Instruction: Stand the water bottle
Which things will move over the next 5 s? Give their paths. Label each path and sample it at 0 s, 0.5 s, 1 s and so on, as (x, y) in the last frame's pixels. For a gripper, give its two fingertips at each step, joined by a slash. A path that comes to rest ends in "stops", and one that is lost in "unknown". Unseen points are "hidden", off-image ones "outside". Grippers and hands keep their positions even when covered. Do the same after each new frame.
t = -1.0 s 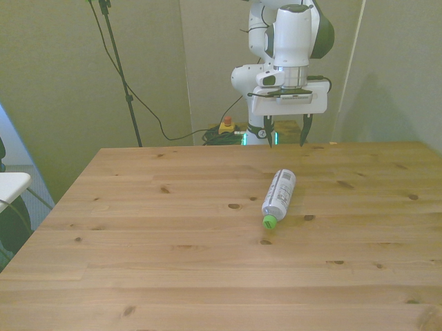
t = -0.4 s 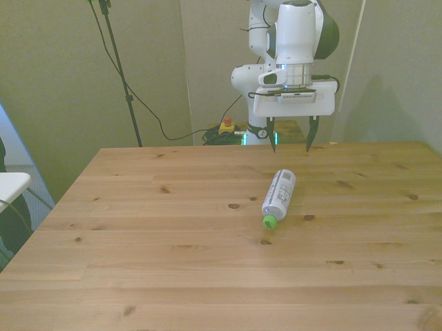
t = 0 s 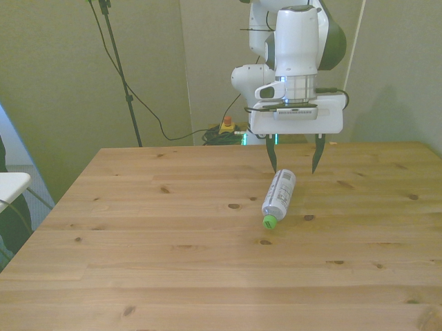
water bottle with green cap: (279, 197) (279, 197) (279, 197) (279, 197) (278, 196) (275, 196) (278, 192) (285, 176) (253, 166) (210, 164) (201, 183)
robot gripper: (276, 173)/(313, 173) (255, 195)/(294, 199) (247, 214)/(285, 222) (248, 222)/(284, 230) (250, 225)/(281, 232) (256, 226)/(275, 230) (260, 221)/(275, 226) (263, 190)/(280, 196) (223, 159)/(238, 166) (178, 137)/(188, 147) (173, 147)/(181, 159)

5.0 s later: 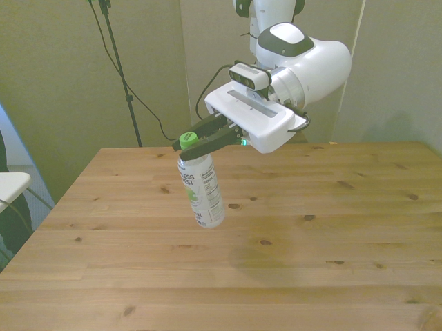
water bottle with green cap: (201, 183) (199, 219) (194, 243) (200, 268) (201, 279) (201, 277) stops
robot gripper: (173, 147)/(181, 159) (172, 183)/(180, 199) (168, 205)/(178, 223) (175, 232)/(185, 252) (176, 246)/(186, 266) (177, 243)/(187, 265) (171, 222)/(189, 260) (194, 183)/(217, 212) (217, 150)/(245, 171) (239, 141)/(271, 157) (258, 134)/(292, 144)

